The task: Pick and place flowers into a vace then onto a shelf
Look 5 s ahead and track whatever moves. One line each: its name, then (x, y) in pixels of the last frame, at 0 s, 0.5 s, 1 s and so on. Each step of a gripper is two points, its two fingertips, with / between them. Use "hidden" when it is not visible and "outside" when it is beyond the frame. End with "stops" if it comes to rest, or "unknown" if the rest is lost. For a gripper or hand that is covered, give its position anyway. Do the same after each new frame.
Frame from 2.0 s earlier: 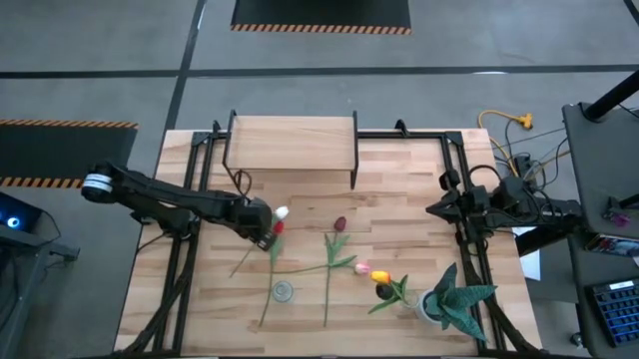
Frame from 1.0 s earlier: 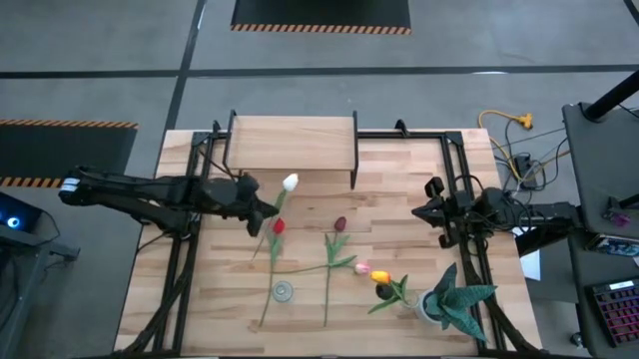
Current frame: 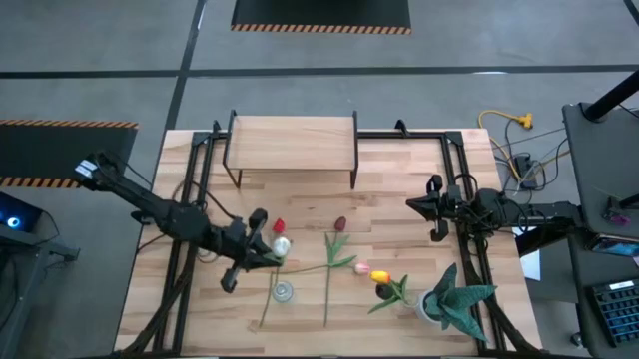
white tulip: (280, 253) (293, 264) (292, 265) (289, 270) stops
robot's left gripper: (284, 261)/(284, 262) (295, 271)/(294, 272) (292, 272)/(291, 273) (291, 269)/(288, 279) (283, 268)/(279, 279) (271, 239)/(274, 246) (271, 239)/(278, 241) (276, 248)/(283, 251) (282, 251)/(289, 252) (276, 249)/(287, 252) (265, 247)/(278, 250)

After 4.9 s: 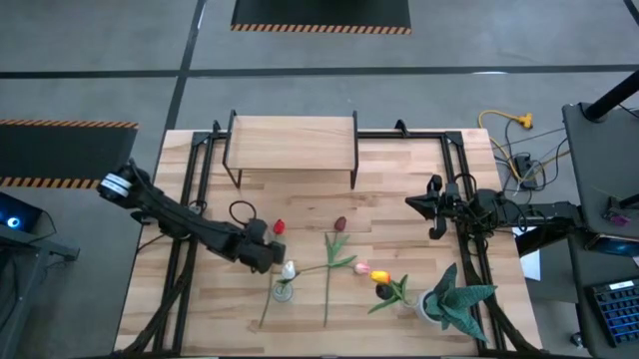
red tulip: (273, 260) (273, 260) (271, 261) (268, 252) (263, 225) (259, 198) (257, 216) (257, 237) (264, 248) (266, 253) (278, 267)
robot's left gripper: (267, 248)/(280, 251) (269, 248)/(282, 250) (266, 251)/(274, 252) (266, 249)/(266, 249) (265, 217)/(265, 217) (260, 187)/(260, 187) (261, 219)/(261, 219) (262, 242)/(262, 242) (271, 250)/(271, 250) (271, 256)/(271, 256) (283, 273)/(283, 273)

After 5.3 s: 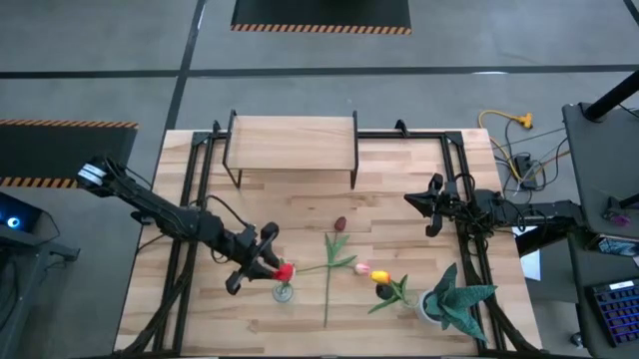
red tulip: (285, 275) (275, 274) (283, 272) (295, 271) (303, 270) stops
robot's left gripper: (288, 272)/(285, 278) (278, 268)/(267, 281) (260, 253)/(250, 266) (250, 199)/(244, 214) (274, 179)/(276, 195) (318, 177)/(323, 193) (333, 194)/(338, 209) (338, 214)/(343, 228) (328, 242)/(331, 255) (325, 256)/(326, 268) (315, 259)/(315, 271)

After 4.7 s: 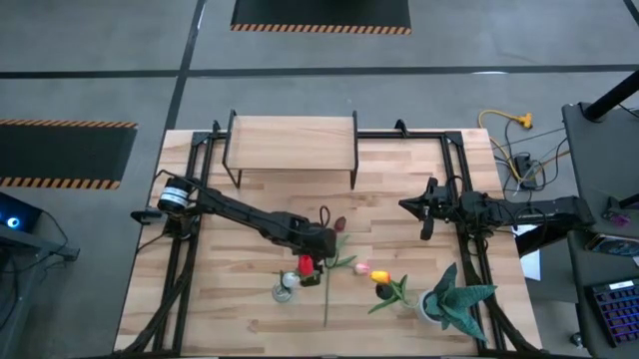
pink tulip: (334, 266) (334, 266) (334, 267) (342, 259) (348, 228) (359, 191) (371, 176) (374, 171) (377, 166) (380, 167) (383, 168)
robot's left gripper: (324, 259)/(323, 271) (313, 259)/(312, 271) (313, 263)/(313, 264) (317, 258)/(317, 258) (325, 239)/(325, 239) (339, 201)/(339, 201) (349, 188)/(349, 188) (352, 184)/(352, 184) (355, 182)/(355, 182) (358, 183)/(358, 183) (360, 186)/(360, 186)
robot's right gripper: (399, 203)/(399, 203) (400, 199)/(400, 199) (400, 198)/(400, 198) (400, 198)/(400, 198) (403, 195)/(403, 195) (404, 193)/(404, 193) (410, 192)/(409, 183) (409, 195)/(407, 181) (377, 184)/(379, 169) (365, 178)/(367, 164) (361, 176)/(364, 162)

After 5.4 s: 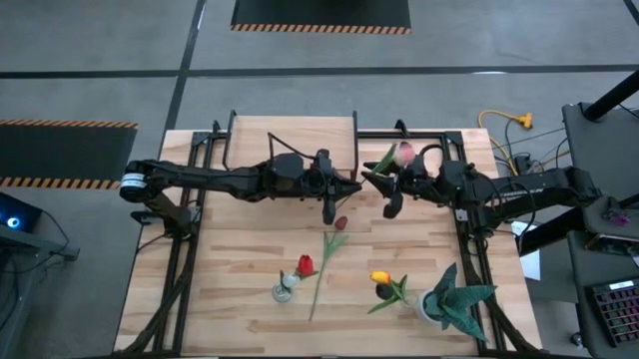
pink tulip: (384, 166) (387, 171) (430, 171) (487, 200) (477, 226) (448, 248) (433, 263) (421, 276) (414, 288) (414, 295) (410, 298)
robot's right gripper: (362, 172)/(363, 165) (367, 166)/(367, 166) (401, 175)/(401, 175) (463, 222)/(463, 222) (454, 247)/(454, 247) (430, 266)/(430, 266) (416, 280)/(416, 280) (413, 286)/(407, 283) (427, 291)/(408, 279) stops

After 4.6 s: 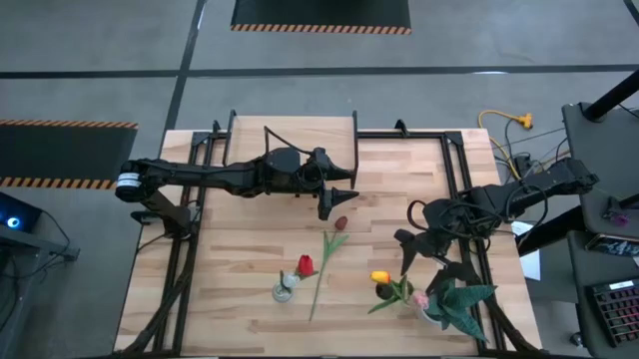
pink tulip: (414, 296) (409, 299) (404, 301) stops
dark maroon tulip: (329, 253) (329, 253) (329, 253) (329, 253) (329, 253) (329, 253) (329, 253) (327, 253) (324, 253) (332, 248) (355, 238)
robot's left gripper: (354, 175)/(358, 191) (354, 174)/(358, 191) (354, 173)/(357, 190) (353, 172)/(357, 188) (347, 201)/(354, 210) (335, 228)/(345, 236) (327, 243)/(338, 251) (326, 243)/(338, 251) (324, 244)/(331, 249) (327, 242)/(327, 242) (346, 230)/(347, 230)
robot's right gripper: (426, 293)/(404, 277) (432, 291)/(409, 275) (413, 236)/(404, 210) (439, 207)/(435, 194) (433, 202)/(433, 202) stops

